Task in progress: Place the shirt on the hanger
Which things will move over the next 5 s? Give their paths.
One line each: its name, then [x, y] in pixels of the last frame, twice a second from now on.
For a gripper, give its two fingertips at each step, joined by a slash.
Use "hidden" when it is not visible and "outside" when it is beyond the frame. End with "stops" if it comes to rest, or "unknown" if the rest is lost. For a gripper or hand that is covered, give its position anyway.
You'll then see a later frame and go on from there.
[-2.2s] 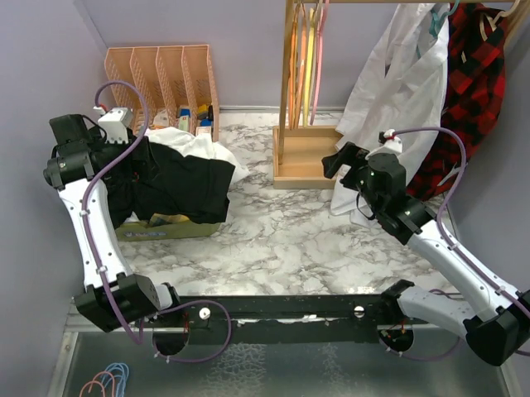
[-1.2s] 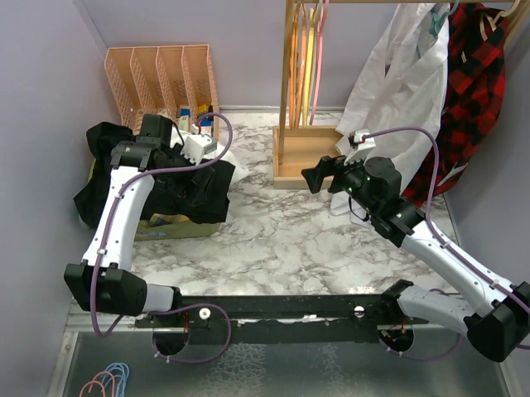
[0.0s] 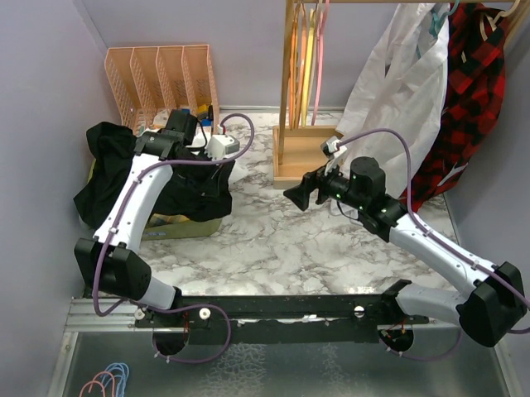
black shirt: [157, 180] [164, 175] [165, 175] [167, 175] [184, 177] [219, 190] [239, 211] [241, 217] [236, 213] stops
robot's left gripper: [218, 194]/[218, 195] [194, 155]/[194, 156] [188, 153]/[189, 154] [191, 156]/[192, 157] [164, 130]/[190, 149] [145, 142]/[175, 153] [145, 171]/[173, 181] [155, 156]/[174, 163] [176, 145]/[177, 146] [196, 139]/[197, 139] [202, 140]/[203, 140]
robot's right gripper: [284, 192]/[304, 177] [260, 200]/[273, 176] [203, 186]/[212, 156] [176, 196]/[177, 175] [219, 159]/[219, 157] [293, 186]/[294, 184] [304, 216]/[329, 197] [335, 198]/[363, 183] [289, 208]/[314, 185] [211, 178]/[236, 154] [177, 173]/[215, 165]

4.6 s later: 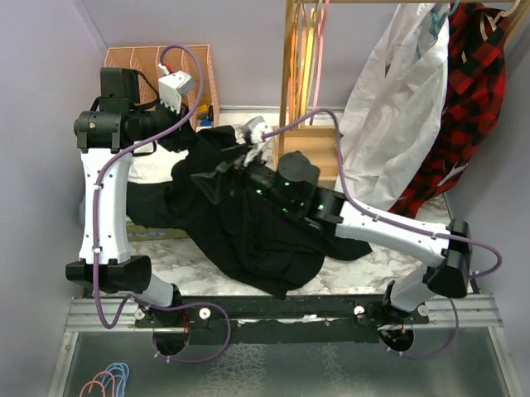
black shirt: [236, 213] [236, 213] [236, 213] [249, 205] [262, 215] [275, 237] [290, 253] [306, 267] [315, 274] [322, 279] [322, 280]
robot's left gripper: [199, 140]/[200, 141] [202, 140]/[203, 140] [201, 141]/[202, 142] [188, 134]/[208, 155] [233, 164]/[242, 190] [269, 164]/[271, 191] [275, 207]/[274, 229] [298, 287]/[291, 298] [315, 191]/[314, 215] [329, 213]/[332, 229] [337, 251]/[339, 264]
robot's right gripper: [193, 175]/[220, 152] [180, 170]/[217, 165] [183, 174]/[201, 172] [237, 169]/[239, 169] [298, 200]/[299, 199] [333, 261]/[334, 261] [352, 275]/[353, 275] [356, 280]/[357, 280] [355, 286]/[356, 286] [370, 298]/[370, 298] [371, 301]/[371, 301]

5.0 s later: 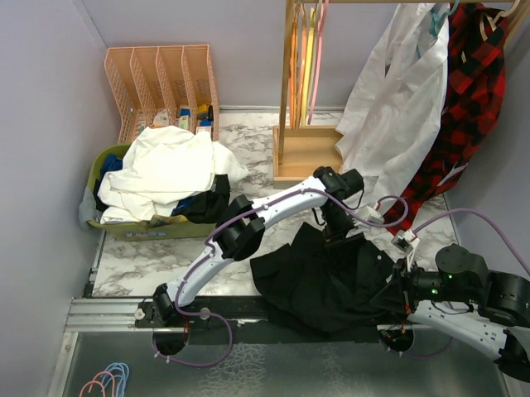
black shirt: [322, 280] [322, 280] [326, 226] [285, 205] [265, 221] [260, 242] [263, 247] [261, 251] [255, 248] stops
pink hanger: [319, 58] [319, 58] [351, 55] [347, 56] [347, 56] [342, 56] [331, 56] [330, 55] [328, 55] [333, 56] [334, 56]
robot's left gripper: [338, 254]/[340, 266] [337, 255]/[337, 255] [316, 183]/[316, 183] [244, 161]/[244, 162] [209, 154]/[209, 155] [250, 220]/[250, 221] [250, 243]/[251, 244] [244, 234]/[246, 239] [254, 214]/[262, 227] [260, 206]/[267, 213] [259, 219]/[264, 225]
robot's right gripper: [370, 302]/[371, 301] [372, 299]/[373, 298] [362, 270]/[363, 269] [339, 205]/[340, 204] [299, 171]/[300, 170] [309, 240]/[331, 228] [315, 200]/[342, 195] [290, 243]/[312, 236] [288, 276]/[306, 270] [288, 281]/[306, 274] [292, 281]/[311, 272]

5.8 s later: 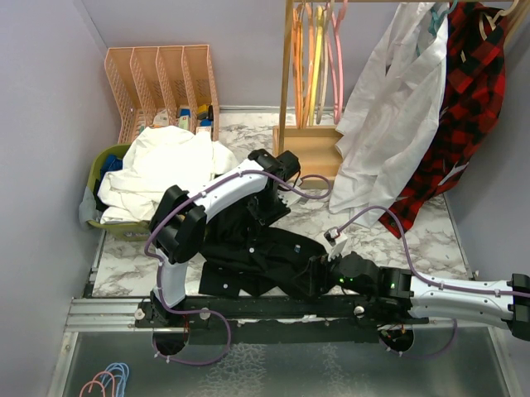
pink hanger: [336, 56] [338, 56] [340, 56] [341, 56] [342, 56] [343, 56] [343, 56] [343, 56] [343, 56] [344, 55] [352, 54]
robot's left gripper: [256, 228]/[260, 234] [272, 207]/[272, 208] [262, 214]/[262, 215] [258, 214]/[259, 215] [249, 210]/[249, 210] [251, 204]/[251, 205] [251, 203]/[251, 203] [250, 202]/[250, 203] [248, 207]/[248, 207] stops
robot's right gripper: [292, 279]/[310, 269] [293, 257]/[313, 243] [333, 170]/[364, 163] [389, 9]/[433, 15] [332, 47]/[362, 45] [348, 41]/[370, 41] [346, 44]/[363, 44] [342, 52]/[356, 52] [339, 69]/[351, 69] [347, 77]/[359, 77] [357, 88]/[366, 88]

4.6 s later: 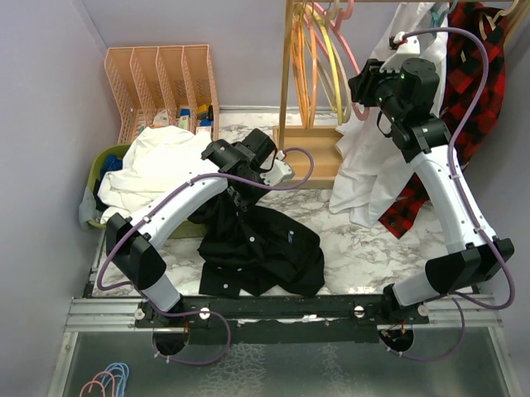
black shirt: [258, 244] [257, 242] [256, 240] [256, 235] [258, 229] [260, 224] [260, 220] [262, 219] [261, 221] stops
pink hanger: [344, 55] [355, 54] [366, 53] [378, 84] [361, 146] [344, 208] [335, 208] [328, 190] [323, 184] [315, 194] [309, 202]
robot's left gripper: [246, 208]/[247, 209] [246, 209]/[246, 209] [243, 202]/[243, 203] [249, 181]/[250, 182] [268, 154]/[269, 155] [273, 155]/[273, 155] [280, 163]/[280, 164] [297, 175]/[298, 176] [306, 184]/[306, 185] [290, 226]/[289, 248] [270, 154]/[277, 178]
robot's right gripper: [350, 80]/[363, 80] [361, 88]/[363, 88] [372, 86]/[374, 86] [397, 134]/[400, 134] [399, 244]/[400, 244] [379, 263]/[380, 262] [365, 241]/[366, 241] [357, 218]/[358, 218] [352, 207]/[352, 206] [341, 221]/[341, 221] [336, 231]/[336, 231]

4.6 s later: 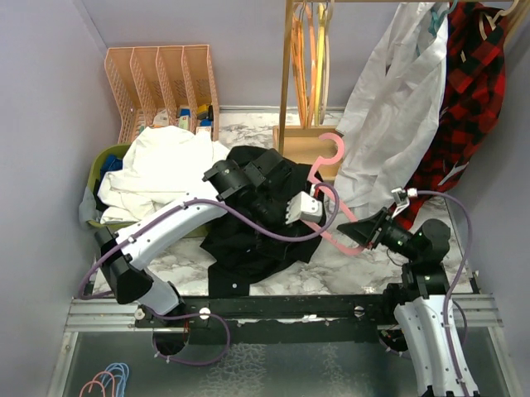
black shirt: [259, 223] [258, 223] [258, 223] [258, 223] [259, 227] [259, 225] [255, 216] [247, 207] [230, 199] [221, 197] [221, 197]
pink hanger: [313, 197] [309, 204] [304, 210] [304, 211] [303, 213] [305, 201] [298, 177] [285, 153] [255, 139] [242, 139] [241, 141]
robot's left gripper: [286, 235]/[284, 258] [274, 149]/[280, 172] [290, 171]/[290, 188] [296, 186]/[295, 200] [293, 206]/[293, 209] [292, 194]/[292, 196] [280, 174]/[281, 177] [274, 149]/[275, 152] [235, 134]/[237, 137] [230, 139]/[232, 142] [229, 140]/[231, 143]
robot's right gripper: [339, 225]/[340, 225] [335, 233]/[335, 232] [333, 239]/[334, 239] [334, 240]/[335, 239] [335, 241]/[335, 240] [336, 231]/[349, 216] [342, 235]/[355, 220] [336, 242]/[335, 225] [270, 232]/[275, 208] [254, 205]/[263, 192] [265, 178]/[272, 172]

